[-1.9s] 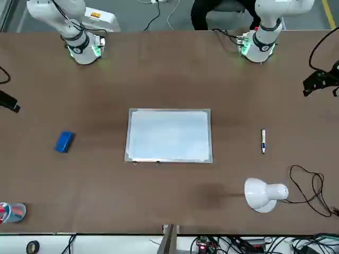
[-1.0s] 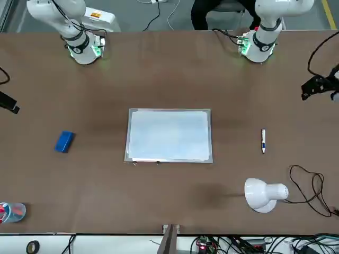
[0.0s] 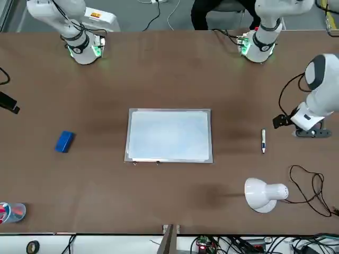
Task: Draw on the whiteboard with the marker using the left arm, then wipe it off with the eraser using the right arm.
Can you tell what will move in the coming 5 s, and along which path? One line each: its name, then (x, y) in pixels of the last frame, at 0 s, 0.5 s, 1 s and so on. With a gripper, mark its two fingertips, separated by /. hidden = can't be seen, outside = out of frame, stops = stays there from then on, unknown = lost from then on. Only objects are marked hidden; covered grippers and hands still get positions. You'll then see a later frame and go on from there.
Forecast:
blue and white marker: (263, 141) (263, 141) (263, 141) (263, 141) (263, 141) (263, 141) (263, 141) (255, 141) (245, 141) (222, 135) (189, 128)
right gripper: (273, 123)/(275, 129) (265, 125)/(268, 131) (260, 129)/(265, 133) (258, 132)/(265, 134) (258, 134)/(266, 135) (259, 135)/(266, 135) (260, 136)/(265, 136) (252, 136)/(257, 135) (241, 134)/(246, 133) (218, 129)/(223, 128) (185, 124)/(189, 122)

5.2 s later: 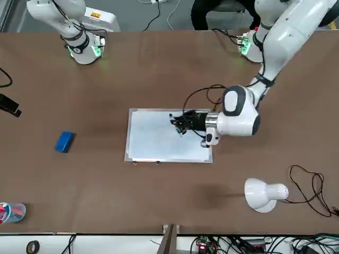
blue and white marker: (176, 125) (164, 124) (158, 124) (156, 127) (155, 127) (155, 127) (156, 129) (158, 131) (160, 133) (163, 131) (168, 130)
right gripper: (172, 122)/(175, 120) (159, 123)/(163, 120) (154, 124)/(157, 120) (152, 126)/(155, 122) (151, 126)/(154, 123) (152, 127)/(155, 123) (153, 128)/(156, 125) (155, 131)/(158, 128) (157, 132)/(160, 128) (161, 131)/(163, 127) (165, 129)/(167, 125)

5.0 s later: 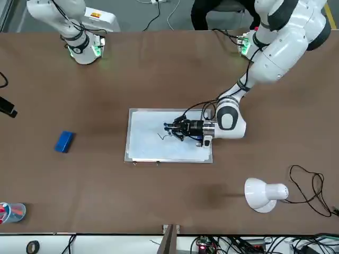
blue and white marker: (168, 130) (169, 134) (171, 136) (189, 137) (216, 138) (238, 139) (249, 141) (259, 143) stops
left gripper: (17, 112)/(14, 118) (13, 114)/(10, 120) (15, 119)/(12, 124) (25, 124)/(23, 128) (43, 124)/(41, 128) (57, 125)/(55, 131) (62, 128)/(59, 134) (66, 131)/(63, 138) (69, 133)/(66, 140) (69, 133)/(66, 141) (72, 135)/(68, 142)
right gripper: (165, 129)/(167, 125) (166, 133)/(169, 130) (167, 135)/(170, 132) (184, 135)/(188, 132) (211, 133)/(216, 132) (233, 134)/(238, 133) (245, 135)/(250, 135) (256, 137)/(261, 137) (260, 137)/(266, 137) stops

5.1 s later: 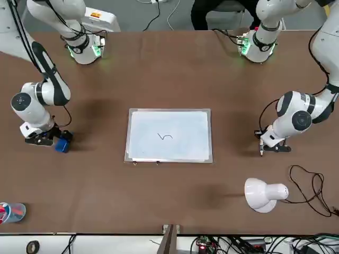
blue eraser: (64, 142) (64, 142) (64, 142) (64, 142) (64, 142) (64, 142) (64, 142) (71, 143) (83, 144) (98, 143) (125, 136)
left gripper: (72, 135)/(68, 143) (73, 136)/(68, 144) (73, 136)/(67, 144) (74, 138)/(63, 141) (74, 140)/(60, 140) (73, 141)/(58, 139) (72, 141)/(58, 139) (78, 142)/(65, 140) (90, 142)/(77, 141) (105, 141)/(92, 140) (132, 134)/(119, 133)
right gripper: (258, 137)/(264, 138) (257, 137)/(263, 137) (255, 137)/(263, 138) (254, 141)/(262, 142) (262, 146)/(266, 149) (278, 142)/(281, 148) (289, 131)/(292, 137) (295, 117)/(297, 122) (298, 103)/(300, 108) (301, 92)/(303, 97) (300, 90)/(301, 95)

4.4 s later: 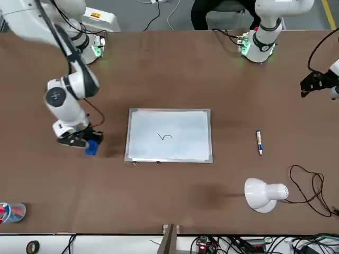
blue eraser: (93, 144) (120, 137) (147, 130) (151, 132) (153, 131) (154, 131) (158, 133) (165, 132) (169, 132) (170, 132) (158, 135)
left gripper: (100, 143)/(87, 141) (126, 136)/(114, 134) (153, 129)/(141, 128) (158, 130)/(145, 129) (159, 129)/(147, 128) (160, 129)/(148, 128) (165, 131)/(153, 130) (171, 131)/(159, 130) (176, 130)/(163, 130) (176, 130)/(164, 129) (165, 134)/(152, 133)

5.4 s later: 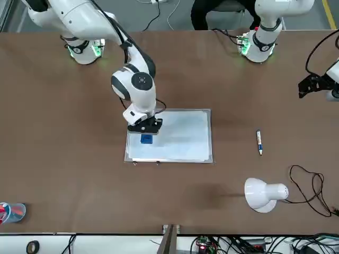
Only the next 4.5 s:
blue eraser: (147, 134) (146, 134) (148, 135) (152, 135) (161, 134) (169, 132) (174, 130) (171, 132) (157, 137) (133, 134)
left gripper: (154, 132)/(141, 131) (153, 132)/(140, 132) (154, 133)/(142, 133) (158, 133)/(146, 133) (168, 132)/(155, 131) (175, 130)/(163, 129) (180, 129)/(168, 127) (177, 131)/(165, 129) (163, 135)/(151, 133) (139, 132)/(126, 132)

